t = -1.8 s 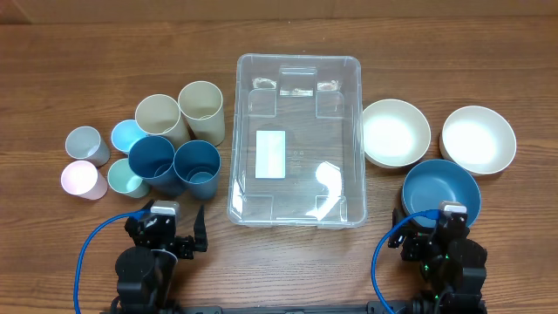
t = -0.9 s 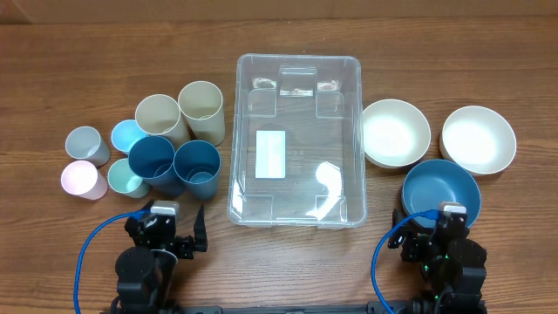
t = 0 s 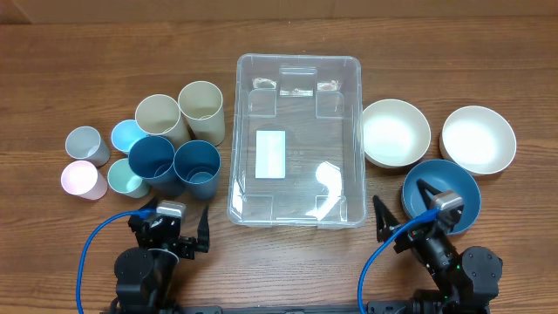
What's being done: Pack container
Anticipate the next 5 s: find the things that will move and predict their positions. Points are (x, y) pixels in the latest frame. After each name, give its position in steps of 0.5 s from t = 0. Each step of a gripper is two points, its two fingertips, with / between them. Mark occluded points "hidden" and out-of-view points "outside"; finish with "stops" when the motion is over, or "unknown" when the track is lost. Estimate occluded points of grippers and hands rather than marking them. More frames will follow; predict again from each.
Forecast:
cream bowl: (478, 140) (478, 140) (478, 140) (478, 140) (478, 140) (487, 133) (474, 69) (328, 87) (288, 112) stops
robot's left gripper: (158, 198)/(204, 205) (151, 187)/(201, 197) (117, 109)/(176, 114) (119, 85)/(176, 89) stops
robot's right gripper: (375, 196)/(416, 181) (385, 181)/(423, 175) (402, 112)/(445, 122) (500, 139)/(522, 178) (497, 147)/(508, 172) (497, 162)/(497, 162) (511, 96)/(511, 96) (333, 102)/(333, 102) (311, 106)/(326, 109) (358, 78)/(381, 83) (486, 157)/(504, 180)

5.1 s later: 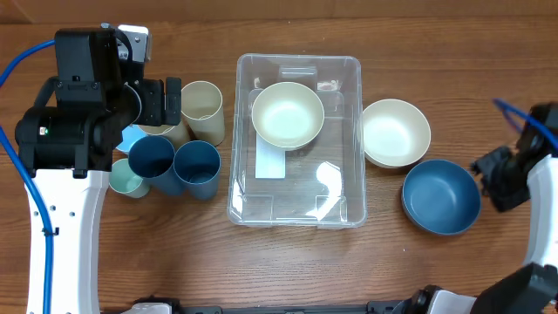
blue bowl: (441, 197) (443, 198) (468, 181) (427, 112) (317, 104) (289, 112) stops
cream bowl: (396, 133) (396, 133) (396, 133) (396, 133) (396, 133) (396, 133) (396, 133) (396, 133) (422, 80) (384, 80) (329, 97)
robot's right gripper: (476, 175)/(493, 199) (461, 219)/(467, 233) (467, 226)/(467, 226) (470, 122)/(470, 122) (325, 108)/(325, 108) (311, 97)/(329, 98) (444, 90)/(471, 107) (418, 139)/(429, 149) (450, 123)/(450, 123) (326, 80)/(326, 80) (303, 97)/(322, 100)

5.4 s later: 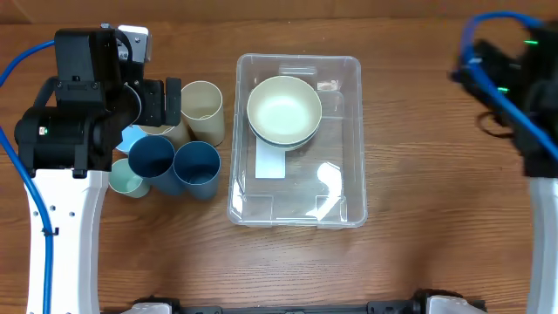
small grey cup: hidden hidden (87, 146) (87, 146) (87, 146) (87, 146) (87, 146) (87, 141) (76, 120) (183, 96) (303, 128)
robot's left gripper: (117, 87)/(175, 91) (121, 90)/(177, 94) (7, 156)/(52, 117) (35, 179)/(62, 144) (28, 168)/(55, 138) (61, 158)/(87, 138) (63, 149)/(78, 138) (70, 153)/(82, 145) (72, 146)/(72, 146) (138, 60)/(138, 60) (315, 134)/(315, 134)
robot's right gripper: (463, 56)/(502, 85) (517, 102)/(544, 146) stops

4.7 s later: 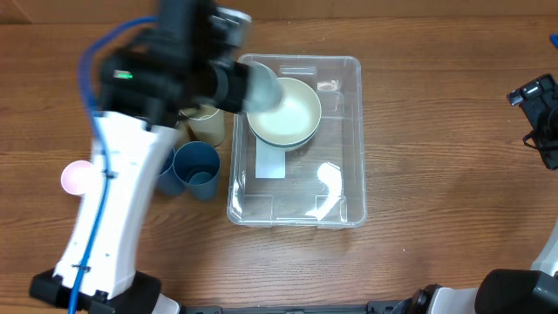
small grey cup: (259, 87) (332, 155) stops
small pink cup: (84, 180) (84, 180) (84, 180) (84, 180) (84, 180) (84, 180) (85, 181) (44, 115) (303, 114) (327, 140) (334, 153)
robot's left gripper: (245, 86)/(245, 86) (319, 144)/(319, 144) (309, 141)/(320, 146) (164, 73)/(204, 73) (34, 152)/(64, 128) (54, 200)/(75, 175) (78, 201)/(84, 195) (37, 139)/(38, 139) (287, 103)/(287, 103) (316, 127)/(319, 129) (272, 89)/(302, 103)

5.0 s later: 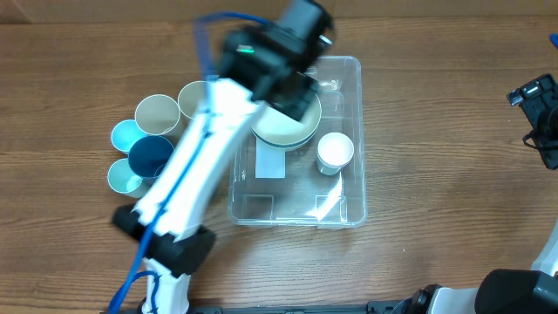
small light blue cup: (131, 138) (131, 138) (131, 138) (131, 134) (138, 81) (213, 57) (332, 139) (336, 149) stops
robot's left gripper: (272, 89)/(302, 103) (44, 127)/(75, 106) (101, 151)/(123, 139) (116, 147)/(121, 144) (93, 136)/(93, 136) (208, 57)/(208, 57) (322, 131)/(322, 131) (257, 87)/(303, 108) (51, 130)/(97, 100) (78, 192)/(108, 159) (108, 202)/(122, 187)

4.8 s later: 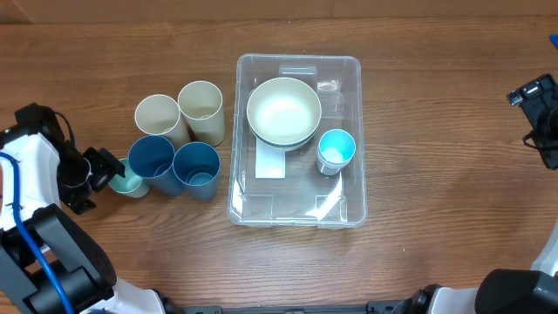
small mint green cup: (128, 178) (118, 180) (170, 131) (286, 125) (338, 145) stops
tall beige cup: (163, 123) (163, 123) (163, 123) (163, 123) (163, 123) (163, 123) hidden (163, 123) (161, 123) (160, 126) (147, 105)
robot's left gripper: (98, 205)/(123, 177) (114, 195)/(114, 194) (79, 111)/(79, 111) (313, 106)/(313, 106) (331, 124)/(331, 124) (303, 91)/(333, 127) (109, 92)/(163, 81) (114, 128)/(149, 115) (137, 135)/(158, 128) (144, 133)/(145, 133) (136, 123)/(136, 123)

